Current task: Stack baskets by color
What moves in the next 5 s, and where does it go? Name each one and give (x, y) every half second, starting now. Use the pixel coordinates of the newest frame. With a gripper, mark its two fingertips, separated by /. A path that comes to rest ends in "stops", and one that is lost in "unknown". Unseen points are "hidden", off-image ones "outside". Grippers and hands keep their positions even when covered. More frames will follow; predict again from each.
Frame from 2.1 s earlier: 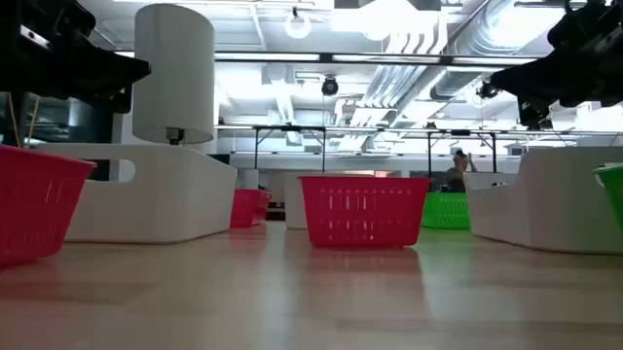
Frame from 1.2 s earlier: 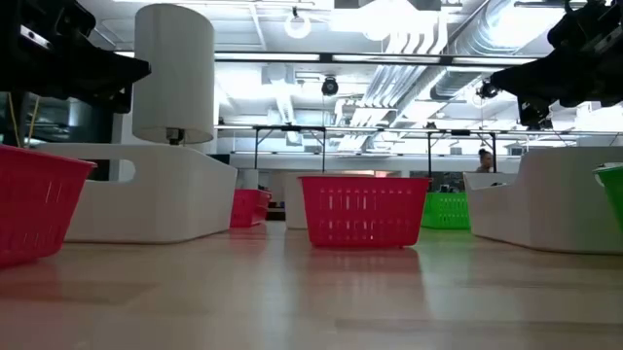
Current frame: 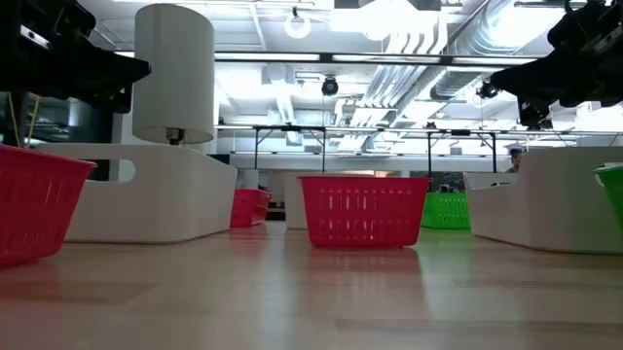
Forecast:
robot's right gripper: (491, 81)/(491, 81) (491, 81)/(491, 81) (491, 81)/(491, 81) (491, 81)/(491, 81) (491, 81)/(491, 81) (491, 81)/(491, 81) (492, 56)/(492, 56) (488, 57)/(488, 57) (475, 48)/(476, 54) (455, 93)/(473, 98) (458, 161)/(479, 161)

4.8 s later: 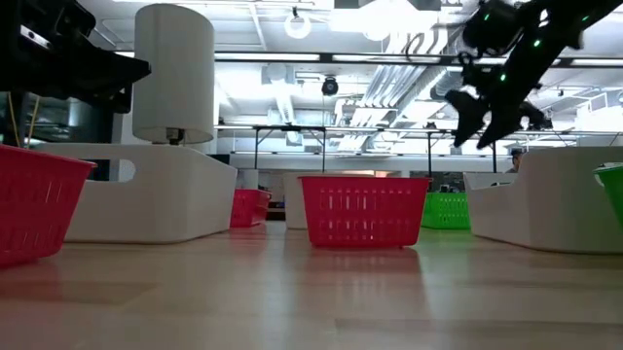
green plastic basket: (449, 210) (449, 210) (449, 210) (449, 210) (446, 200) (435, 99) (432, 22) (435, 23) (435, 20) (440, 3) hidden
robot's right gripper: (455, 145)/(475, 147) (459, 181)/(481, 178) (456, 197)/(479, 195) (461, 198)/(471, 197) (461, 189)/(462, 189) (444, 85)/(444, 85) (422, 24)/(422, 24) (414, 21)/(414, 21) (415, 9)/(415, 9) outside outside

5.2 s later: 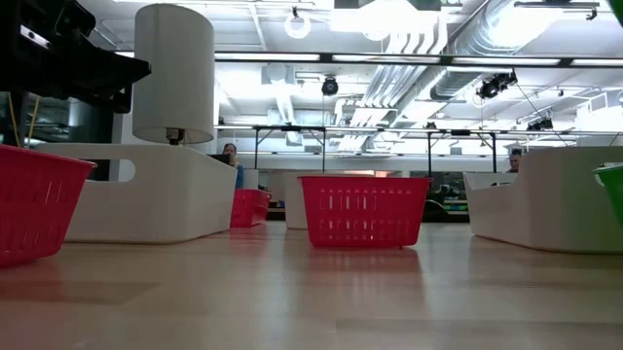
green plastic basket: (620, 8) hidden (607, 139) (582, 145) (580, 157) (582, 165) (582, 165) (582, 166) (581, 180) (578, 200) (578, 200)
green plastic basket: (617, 198) (617, 198) (603, 210) (585, 216) (579, 215) stops
robot's right gripper: outside outside outside outside outside outside (619, 46)/outside outside outside (540, 37)/(540, 37) (453, 75)/(453, 75)

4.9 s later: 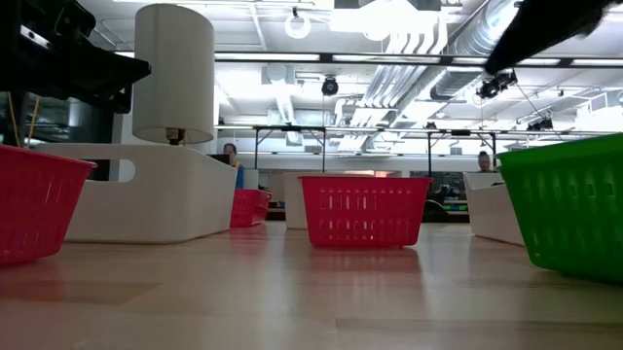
robot's left gripper: (152, 50)/(152, 50) (152, 50)/(152, 50) (152, 48)/(152, 48) (150, 33)/(150, 33) (144, 6)/(144, 6) outside (140, 11)/outside outside outside outside outside
robot's right gripper: (479, 77)/(479, 77) (392, 19)/(392, 19) (374, 42)/(374, 42) (373, 41)/(373, 41) (373, 38)/(373, 38) (366, 31)/(366, 31) (366, 40)/(366, 40) stops

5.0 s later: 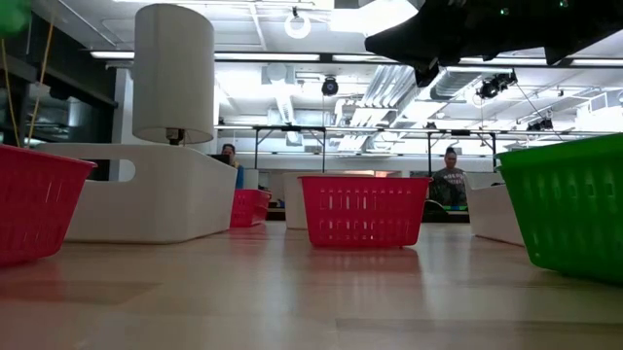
green plastic basket: (8, 14) (79, 9) (151, 5) (190, 13) (193, 15) (255, 11) (448, 7) (565, 58) (563, 51) (562, 44) (572, 38)
robot's left gripper: outside outside outside outside outside outside outside (527, 40)/(527, 40) (485, 95)/(485, 95) (513, 29)/(514, 29) (531, 43)/(531, 43)
robot's right gripper: (367, 44)/(367, 44) (367, 44)/(367, 44) (367, 44)/(367, 44) (368, 46)/(368, 46) (367, 43)/(367, 43) (368, 28)/(368, 28) outside (398, 14)/(398, 14) stops

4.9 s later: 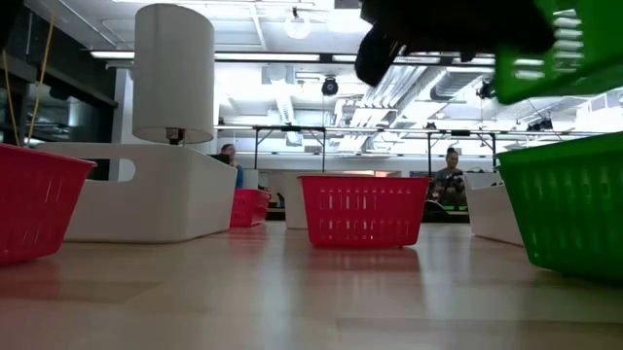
green plastic basket: (572, 36) (572, 45) (565, 71) (574, 104) (584, 137) (588, 151) stops
robot's left gripper: (541, 24)/(541, 24) (545, 25)/(545, 25) (536, 33)/(546, 26) (521, 48)/(543, 34) outside outside outside outside outside stops
robot's right gripper: (399, 16)/(399, 16) (399, 17)/(399, 17) (399, 17)/(399, 17) (399, 17)/(399, 17) (399, 16)/(399, 16) outside outside outside outside outside outside

